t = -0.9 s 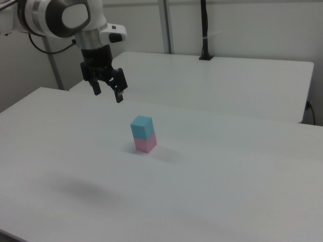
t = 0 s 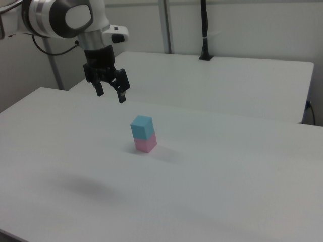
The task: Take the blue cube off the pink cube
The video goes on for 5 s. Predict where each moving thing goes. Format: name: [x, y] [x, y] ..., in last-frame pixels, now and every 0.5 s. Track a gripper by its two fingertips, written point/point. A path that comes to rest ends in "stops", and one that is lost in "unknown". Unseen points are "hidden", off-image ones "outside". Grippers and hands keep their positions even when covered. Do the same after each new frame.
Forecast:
blue cube: [142, 128] [142, 128] [142, 128] [142, 128] [129, 136] [117, 148] [112, 164] [108, 178] stops
gripper: [122, 101]/[102, 95] [133, 102]/[113, 96] [149, 117]/[130, 113] [148, 126]/[130, 123] [148, 119]/[136, 118] [117, 156]/[104, 154] [115, 172]/[101, 170] [119, 167]/[98, 163] [113, 113]/[93, 108] [113, 106]/[93, 101] [114, 106]/[94, 102]

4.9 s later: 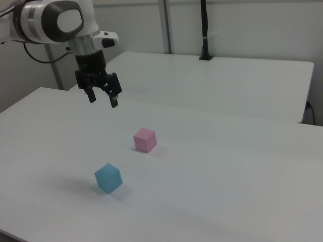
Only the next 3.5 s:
gripper: [114, 106]/[94, 102] [114, 106]/[94, 102] [115, 107]/[94, 102] [115, 107]/[94, 102] [115, 107]/[95, 102] [119, 105]/[99, 100] [121, 102]/[101, 97] [120, 102]/[100, 97]

